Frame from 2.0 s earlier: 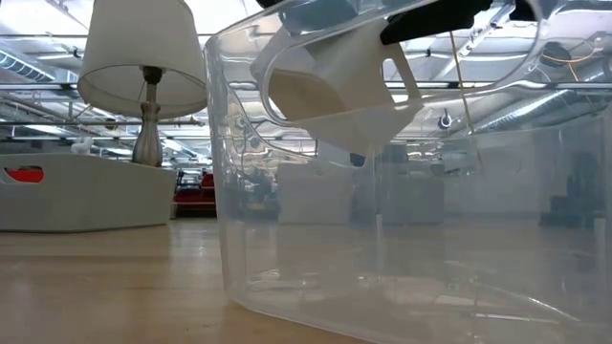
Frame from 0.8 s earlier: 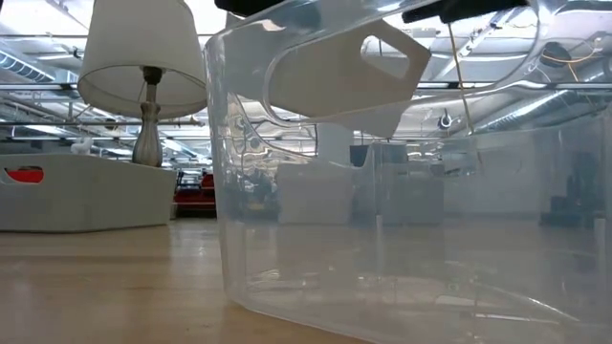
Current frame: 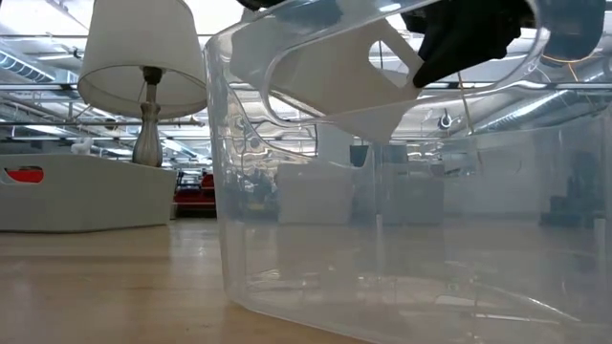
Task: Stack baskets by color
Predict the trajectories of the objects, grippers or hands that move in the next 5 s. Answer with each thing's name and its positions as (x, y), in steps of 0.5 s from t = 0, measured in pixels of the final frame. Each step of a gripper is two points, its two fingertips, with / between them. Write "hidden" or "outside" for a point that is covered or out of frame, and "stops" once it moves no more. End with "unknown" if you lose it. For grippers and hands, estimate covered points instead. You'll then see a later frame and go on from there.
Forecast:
white plastic basket: (330, 70) (337, 62) (343, 58) (346, 70) (345, 77) (344, 82) (344, 87) (342, 94) (341, 98) (333, 99) (331, 94)
robot's left gripper: (347, 27)/(341, 22) outside outside outside (326, 30)/(325, 32) (333, 27)/(331, 29) outside (333, 47)/(329, 49) (329, 60)/(328, 61) (324, 67)/(324, 67) (306, 69)/(306, 69)
robot's right gripper: (416, 76)/(415, 76) (410, 70)/(410, 70) (384, 42)/(384, 42) (396, 44)/(396, 44) (396, 61)/(395, 61) (397, 67)/(397, 67) (388, 71)/(388, 71) (387, 74)/(387, 75) (386, 73)/(386, 74) (385, 69)/(382, 70) outside

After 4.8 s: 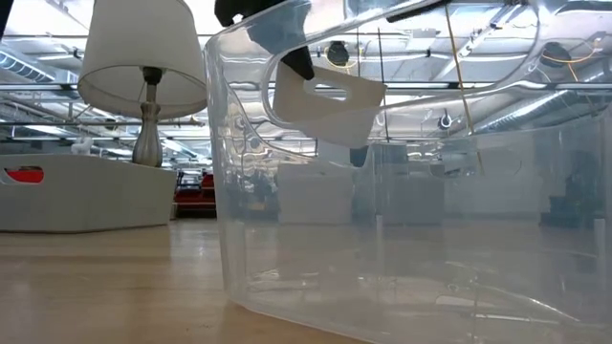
white plastic basket: (328, 100) (335, 84) (324, 103) (326, 109) (318, 135) (315, 149) (315, 149) (314, 150) (313, 154) (312, 167) (312, 179)
robot's left gripper: (311, 76)/(311, 76) (315, 62)/(315, 62) (309, 80)/(309, 80) (310, 89)/(310, 89) (304, 116)/(304, 116) (301, 127)/(301, 127) (303, 125)/(303, 125) (301, 128)/(300, 128) (300, 128)/(300, 128) (298, 123)/(300, 121) (297, 97)/(296, 94)
robot's right gripper: (399, 20)/(392, 24) outside outside (481, 23)/(467, 25) (479, 42)/(466, 41) stops

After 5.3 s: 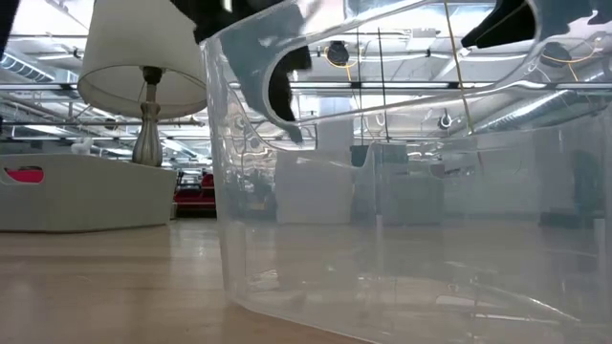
gray plastic basket: (76, 192) (76, 192) (76, 192) (76, 192) (76, 192) (76, 192) (78, 191) (117, 172) (222, 103) (289, 90) (327, 88)
robot's left gripper: (300, 139)/(299, 139) (301, 189)/(301, 190) (302, 189)/(302, 189) (240, 127)/(240, 127) (133, 104)/(114, 99) (60, 134)/(22, 137) (71, 167)/(42, 180) (104, 144)/(103, 144) (223, 52)/(223, 51) (296, 59)/(296, 59) (319, 68)/(318, 69)
robot's right gripper: (478, 41)/(466, 42) (479, 43)/(466, 43) (479, 43)/(466, 43) (479, 43)/(466, 43) (476, 36)/(464, 37) (475, 34)/(465, 38) (472, 26)/(461, 31) (463, 4)/(454, 12) outside outside (341, 33)/(339, 26)

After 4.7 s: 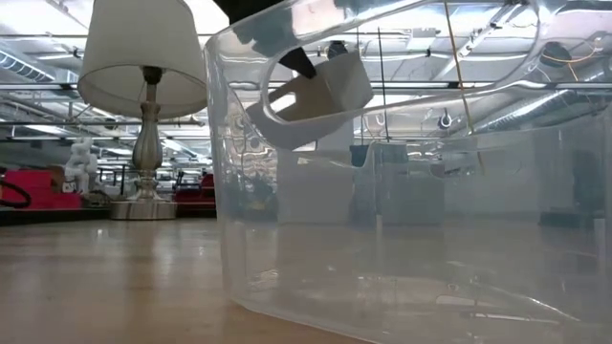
gray plastic basket: (310, 99) (338, 80) (343, 78) (358, 76) (370, 86) (377, 82) (370, 91) (363, 100) (356, 105) (354, 101) (372, 174)
clear plastic basket: (430, 172) (430, 172) (430, 172) (430, 172) (430, 172) (430, 172) (437, 172) (444, 172) (449, 172) (449, 172) (459, 172)
robot's left gripper: (314, 73)/(314, 73) (328, 56)/(328, 56) (325, 57)/(325, 57) (334, 45)/(333, 46) (342, 33)/(341, 34) outside outside (312, 46)/(300, 46) (296, 53)/(293, 53) (297, 56)/(297, 56) (310, 55)/(310, 55)
robot's right gripper: (344, 3)/outside (335, 28)/(333, 21) (356, 24)/(351, 15) (365, 34)/(358, 25) (376, 46)/(372, 43) (386, 54)/(386, 54) (429, 62)/(428, 62) (441, 86)/(441, 86) (432, 77)/(432, 77) (416, 64)/(404, 58) (420, 46)/(396, 49)

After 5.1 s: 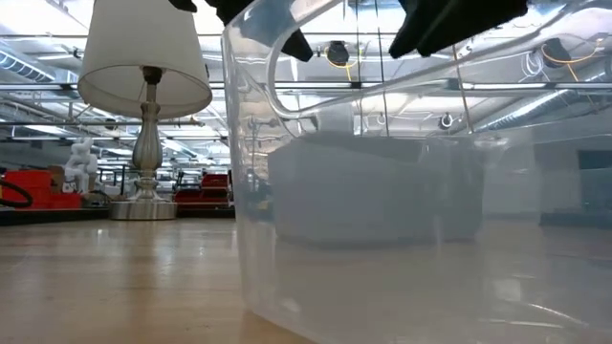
gray plastic basket: (376, 188) (374, 191) (372, 191) (358, 156) (358, 65) (345, 70) (342, 75) (347, 71) (358, 66) (379, 53) (386, 51)
robot's left gripper: (309, 57)/(309, 57) (268, 133)/(252, 138) (277, 159)/(264, 166) (290, 155)/(289, 156) (331, 53)/(331, 53) (320, 58)/(320, 58) (321, 53)/(321, 53) (326, 46)/(326, 46) (334, 36)/(334, 37) outside (246, 37)/(228, 29)
robot's right gripper: (422, 49)/(399, 52) (429, 50)/(409, 59) (427, 51)/(407, 59) (406, 35)/(390, 44) outside/(383, 1) (383, 25)/(381, 17) (383, 55)/(382, 50) (384, 58)/(382, 55) (386, 60)/(385, 59) (417, 52)/(417, 52) (428, 44)/(428, 44)

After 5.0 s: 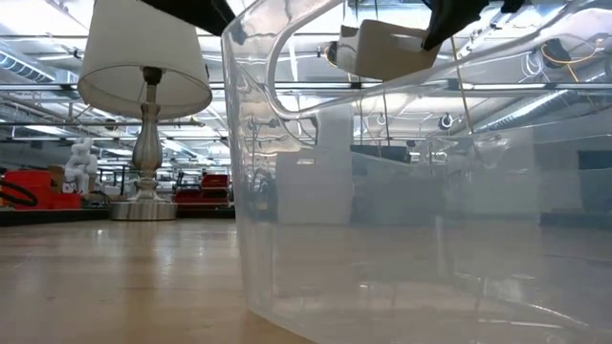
gray plastic basket: (386, 51) (383, 60) (390, 86) (394, 109) (398, 132) (400, 144) (400, 151) (400, 152) stops
robot's left gripper: (246, 37)/(228, 29) (258, 43)/(247, 34) (261, 47)/(252, 38) (261, 48)/(252, 39) (262, 47)/(253, 37) (266, 42)/(257, 31) stops
robot's right gripper: (428, 44)/(428, 44) (419, 57)/(418, 57) (424, 74)/(423, 74) (426, 90)/(426, 90) (426, 115)/(426, 115) (428, 129)/(428, 129) (430, 135)/(430, 135) (431, 136)/(431, 136) (431, 135)/(431, 135) (430, 135)/(429, 135) (428, 134)/(425, 134)

